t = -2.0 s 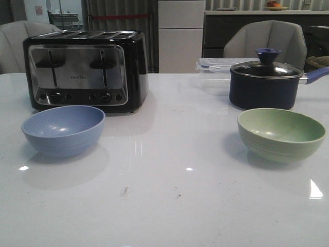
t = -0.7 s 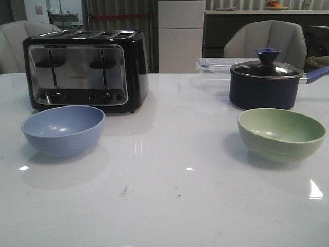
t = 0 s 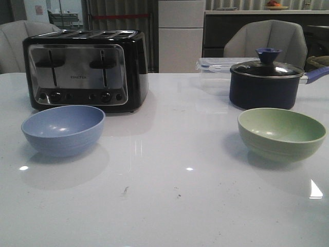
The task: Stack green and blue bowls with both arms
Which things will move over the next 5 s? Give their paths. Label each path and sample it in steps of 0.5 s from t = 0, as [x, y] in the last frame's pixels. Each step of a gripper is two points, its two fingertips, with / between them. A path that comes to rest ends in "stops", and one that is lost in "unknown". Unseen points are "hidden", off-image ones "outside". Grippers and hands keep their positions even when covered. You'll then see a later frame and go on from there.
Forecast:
green bowl: [282, 135] [282, 135] [281, 135] [281, 134] [249, 123] [183, 128] [157, 161] [156, 164] stops
robot's left gripper: outside outside outside outside outside outside outside outside outside outside/[8, 98] [26, 129]/[53, 131]
robot's right gripper: outside outside outside [306, 127]/[325, 128] [303, 110]/[314, 111] [196, 112]/[205, 110] [186, 144]/[196, 142] [179, 102]/[201, 96] [254, 82]/[277, 70] [277, 69]/[299, 57] [278, 69]/[299, 57]

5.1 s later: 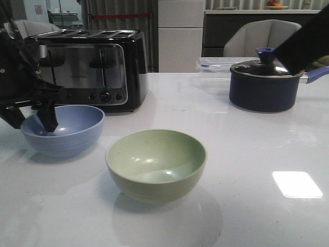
blue bowl: [63, 131] [62, 124] [76, 107] [121, 92] [151, 123] [160, 147] [161, 151] stops
robot's left gripper: [29, 130]/[52, 132] [36, 128]/[43, 128] [34, 90]/[42, 90] [85, 78]/[92, 79] [126, 116]/[133, 117] [131, 138]/[138, 140] [126, 137]/[143, 142] [114, 83]/[136, 87] [37, 43]/[60, 47] outside outside
robot's right gripper: [278, 69]/[299, 57] [278, 70]/[299, 58] [278, 70]/[299, 58] [278, 70]/[299, 58] [278, 70]/[299, 58] [278, 70]/[299, 58] [278, 70]/[299, 58] [278, 70]/[299, 58] [276, 68]/[298, 56] [278, 66]/[299, 55] outside

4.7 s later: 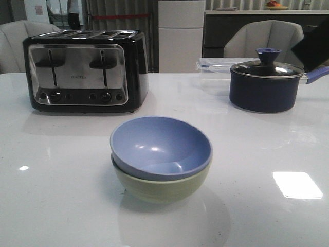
robot's right gripper: [299, 65]/[324, 56] outside outside outside outside outside outside outside outside outside outside

